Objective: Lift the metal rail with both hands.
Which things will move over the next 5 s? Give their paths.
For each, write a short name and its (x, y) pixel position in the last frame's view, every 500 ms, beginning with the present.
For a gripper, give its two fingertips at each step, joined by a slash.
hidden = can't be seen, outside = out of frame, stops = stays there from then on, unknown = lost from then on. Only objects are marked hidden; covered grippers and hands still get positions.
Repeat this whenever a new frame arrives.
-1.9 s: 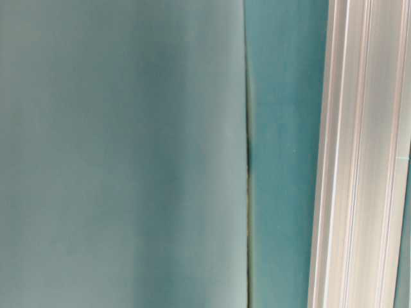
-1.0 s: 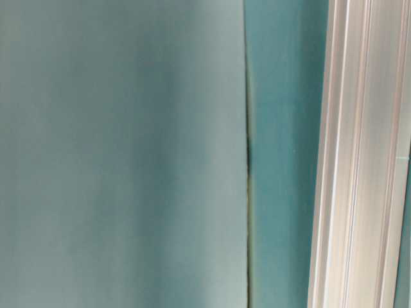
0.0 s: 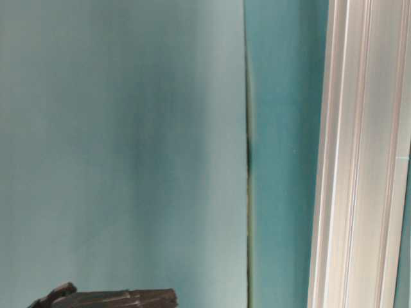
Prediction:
silver metal rail: (363, 155) (363, 155) (363, 155) (363, 155) (363, 155) (363, 155) (363, 155) (363, 155) (363, 155) (325, 155) (227, 155)
left gripper: (176, 298)/(186, 307) (205, 283)/(225, 307) (253, 282)/(273, 307) (286, 290)/(298, 307) (294, 296)/(308, 307) (316, 298)/(331, 307) (337, 300)/(353, 307) (341, 305)/(353, 307) (344, 307)/(353, 307) (344, 307)/(353, 307) outside

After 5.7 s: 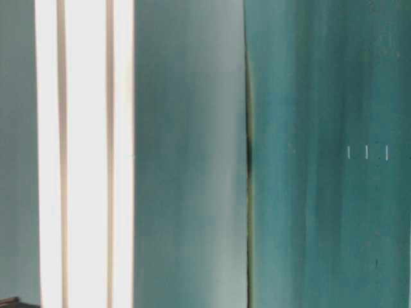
silver metal rail: (86, 154) hidden hidden hidden hidden hidden (71, 153) (178, 155) (250, 155) (321, 155) (344, 155)
left gripper: outside outside outside outside outside outside outside outside outside (311, 307)/(321, 307) (330, 307)/(340, 307)

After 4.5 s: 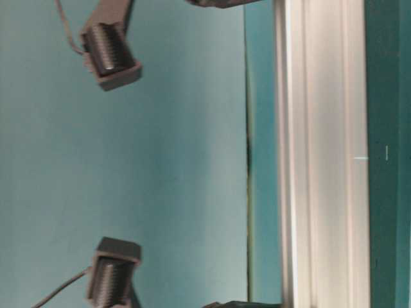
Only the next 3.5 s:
silver metal rail: (323, 155) (344, 155) (361, 156) stops
left gripper: (311, 307)/(321, 307) (331, 307)/(341, 307) (347, 307)/(357, 307) (350, 307)/(360, 307) (350, 307)/(360, 307) (345, 307)/(360, 307) outside outside
right gripper: outside outside outside outside outside outside (302, 3)/(308, 0) (201, 15)/(208, 0)

